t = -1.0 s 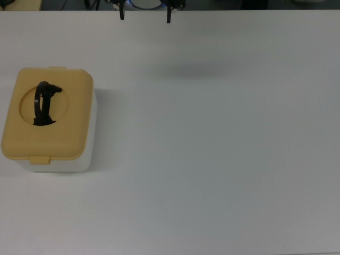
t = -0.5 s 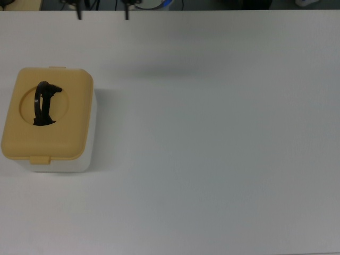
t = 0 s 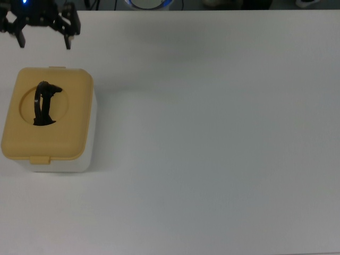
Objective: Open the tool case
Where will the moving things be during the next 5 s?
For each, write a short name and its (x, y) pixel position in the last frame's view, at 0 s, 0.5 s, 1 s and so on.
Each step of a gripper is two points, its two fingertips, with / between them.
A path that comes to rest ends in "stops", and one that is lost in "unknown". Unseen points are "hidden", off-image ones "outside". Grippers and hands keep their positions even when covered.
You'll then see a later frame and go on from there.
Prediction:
yellow lid with black handle: (48, 113) (48, 113) (48, 113) (48, 113) (46, 112) (87, 108) (159, 96) (192, 97) (197, 116) (190, 124) (187, 125)
gripper: (24, 45)/(67, 47) (23, 79)/(63, 81) (27, 97)/(60, 99) (41, 101)/(52, 101) (39, 100)/(43, 100) (71, 94)/(75, 94) (158, 81)/(162, 81) (194, 87)/(197, 86) (195, 108)/(198, 107) (189, 115)/(192, 115) (179, 113)/(194, 113)

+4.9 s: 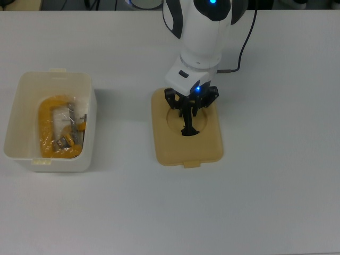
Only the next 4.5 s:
gripper: (182, 116)/(194, 116) (143, 81)/(174, 83) (92, 26)/(132, 27) (76, 17)/(117, 19) (64, 21)/(104, 24) (67, 25)/(107, 27) (71, 27)/(111, 24) (82, 33)/(122, 31) (98, 36)/(138, 32) (92, 30)/(133, 27)

